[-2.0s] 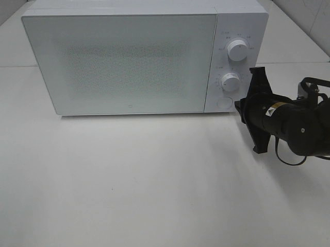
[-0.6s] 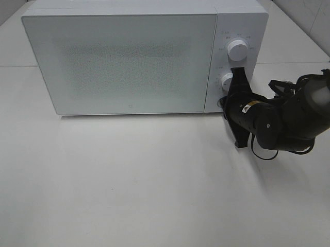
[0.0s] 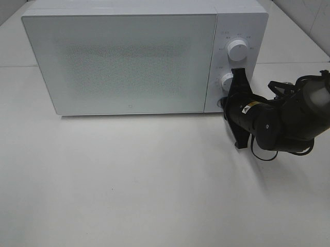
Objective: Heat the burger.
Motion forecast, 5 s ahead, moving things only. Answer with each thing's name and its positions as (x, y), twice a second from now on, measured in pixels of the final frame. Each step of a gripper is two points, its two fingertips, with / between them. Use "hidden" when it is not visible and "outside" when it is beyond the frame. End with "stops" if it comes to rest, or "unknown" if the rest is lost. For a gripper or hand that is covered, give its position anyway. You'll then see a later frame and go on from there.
white microwave door: (124, 64) (124, 66) (111, 81) (89, 104) (75, 117) stops
right gripper: (221, 100)/(221, 103) (220, 100)/(220, 103) (220, 100)/(220, 103) (220, 100)/(220, 103) (223, 101)/(223, 104) (229, 102)/(229, 105) (232, 103)/(236, 115) (224, 105)/(234, 137) (229, 125)/(221, 166) (229, 135)/(208, 182) (209, 113)/(198, 159)

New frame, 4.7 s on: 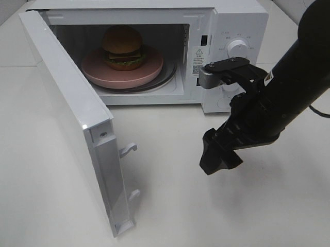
right gripper: (223, 121)/(203, 166) (197, 106)/(194, 153) (175, 92)/(177, 137) (155, 79)/(156, 120) (139, 69)/(139, 107) (135, 68)/(135, 105) (133, 65)/(133, 101) (131, 63)/(131, 96) (130, 65)/(130, 95) (130, 72)/(130, 92) (129, 78)/(129, 87)

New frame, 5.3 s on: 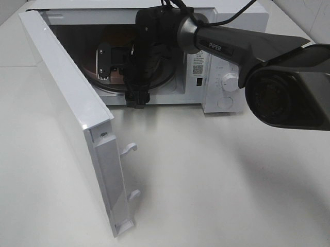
pink plate: (121, 63) (124, 65) (127, 67) (131, 71) (138, 76) (140, 87) (142, 90) (147, 84) (166, 83) (196, 90) (226, 96)
burger: (122, 46) (125, 48) (128, 49) (132, 52) (139, 57) (141, 66) (142, 67) (147, 59) (167, 56) (198, 62) (229, 67)
right gripper: (129, 80)/(129, 85) (131, 82)/(131, 86) (132, 84)/(132, 88) (135, 87)/(135, 91) (143, 92)/(143, 97) (152, 103)/(152, 108) (159, 107)/(159, 112) (168, 104)/(168, 110) (192, 105)/(192, 111) (225, 111)/(225, 118) (259, 117)/(259, 124)

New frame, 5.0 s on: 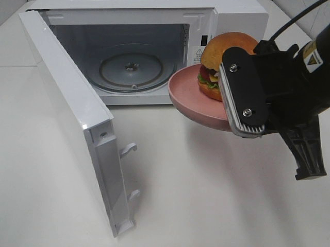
pink plate: (228, 97) (265, 98) (312, 90) hidden hidden hidden hidden hidden hidden hidden (329, 149)
burger: (231, 67) (268, 68) (317, 63) hidden hidden hidden hidden hidden hidden hidden hidden
right gripper: (261, 118)/(261, 125) (292, 122)/(292, 129) outside outside outside outside (329, 157)/(319, 168) (318, 151)/(306, 163) (323, 138)/(318, 163) outside outside

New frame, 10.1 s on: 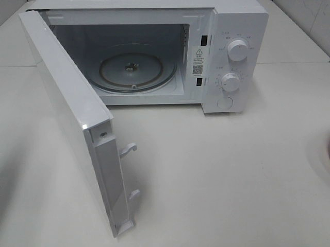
white microwave door: (74, 117) (74, 117) (74, 117) (89, 108) (103, 99) (118, 90) (124, 74) (124, 69) (124, 66) stops
left gripper: outside outside (41, 85)/(43, 113) (52, 82)/(57, 108) (64, 80)/(70, 104) (75, 77)/(84, 100) (98, 73)/(110, 95) (113, 71)/(127, 91) (122, 69)/(138, 90) (147, 61)/(161, 85) (162, 57)/(177, 80)

